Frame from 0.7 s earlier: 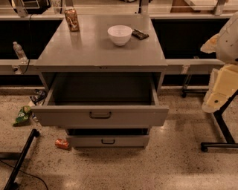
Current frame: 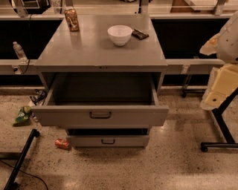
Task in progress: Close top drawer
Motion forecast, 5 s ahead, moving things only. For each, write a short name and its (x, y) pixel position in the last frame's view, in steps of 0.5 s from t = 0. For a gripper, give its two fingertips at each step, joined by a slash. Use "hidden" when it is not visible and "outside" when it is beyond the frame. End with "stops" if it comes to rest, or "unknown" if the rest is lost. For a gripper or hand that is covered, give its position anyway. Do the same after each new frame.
gray drawer with black handle: (101, 99) (101, 99) (101, 99) (101, 99) (101, 99) (101, 99) (101, 99) (101, 96) (102, 94) (102, 92) (102, 90)
robot gripper with yellow fingers: (200, 52)/(204, 107) (187, 85)/(187, 105) (168, 108)/(168, 111) (158, 111)/(157, 114) (151, 113)/(150, 116) (144, 116)/(144, 118) (138, 118)/(138, 121) (138, 114)/(137, 117) (138, 109)/(136, 112) (138, 105)/(136, 109) (138, 103)/(137, 107)

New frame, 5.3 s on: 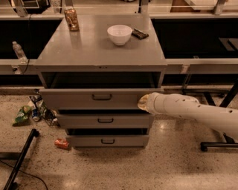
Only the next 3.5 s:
robot gripper with yellow fingers: (139, 102)/(138, 105) (140, 100)/(139, 103) (140, 99)/(139, 102) (141, 99)/(140, 102) (141, 99)/(140, 102) (141, 101)/(140, 104) (141, 106)/(140, 109) (141, 109)/(139, 112)

